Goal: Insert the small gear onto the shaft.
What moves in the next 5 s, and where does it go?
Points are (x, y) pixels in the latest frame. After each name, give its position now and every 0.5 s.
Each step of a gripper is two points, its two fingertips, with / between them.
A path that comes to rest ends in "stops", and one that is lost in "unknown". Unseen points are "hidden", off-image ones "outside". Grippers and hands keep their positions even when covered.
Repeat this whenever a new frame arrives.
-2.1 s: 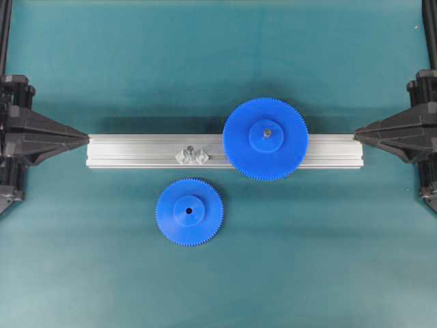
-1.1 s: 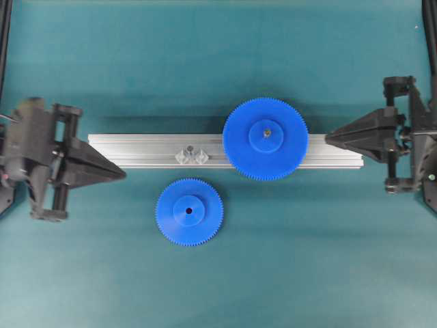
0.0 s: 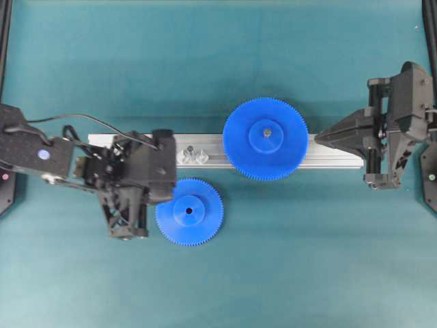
robot's left gripper: (167, 197)/(167, 200) (180, 202)/(179, 205) (190, 210)/(190, 213) (189, 211)/(189, 214) (193, 211)/(192, 214) (190, 211)/(190, 214) (194, 199)/(190, 227) (196, 191)/(191, 236) (194, 192)/(190, 236) (195, 192)/(191, 236) (190, 191)/(186, 234)

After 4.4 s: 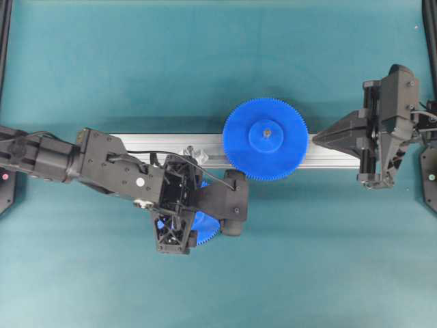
small blue gear: (189, 212) (189, 212) (189, 212) (189, 212) (189, 212) (189, 212) (189, 212) (191, 212) (192, 205) (192, 192) (192, 179)
robot's left gripper: (195, 192)/(190, 237) (191, 191)/(187, 235) (192, 191)/(188, 235) (192, 191)/(189, 235) (192, 191)/(189, 235) (192, 195)/(189, 230) (192, 196)/(189, 229) (193, 196)/(190, 229) (197, 191)/(194, 226) (190, 174)/(187, 211) (190, 154)/(187, 192)

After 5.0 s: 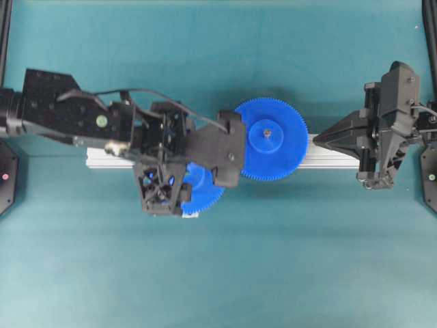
small blue gear: (192, 179) (192, 173) (193, 165) (193, 154) (193, 151) (192, 155) (192, 154) (192, 151) stops
robot's left gripper: (190, 153)/(187, 191) (190, 147)/(188, 185) (192, 139)/(190, 176) (191, 125)/(190, 162) (194, 127)/(193, 163) (194, 132)/(193, 168) (192, 133)/(191, 168) (190, 126)/(189, 160) stops

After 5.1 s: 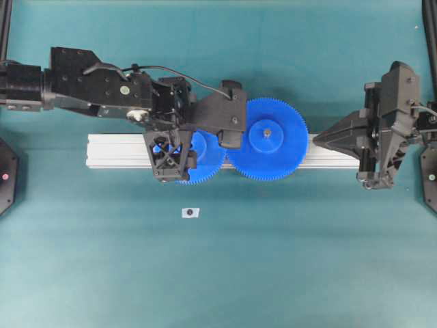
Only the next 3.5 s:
robot's left gripper: (190, 126)/(189, 161) (190, 127)/(190, 161) (188, 122)/(187, 167) (190, 125)/(189, 170) (191, 125)/(189, 170) (197, 120)/(196, 166) (190, 119)/(188, 169) (189, 117)/(186, 169)

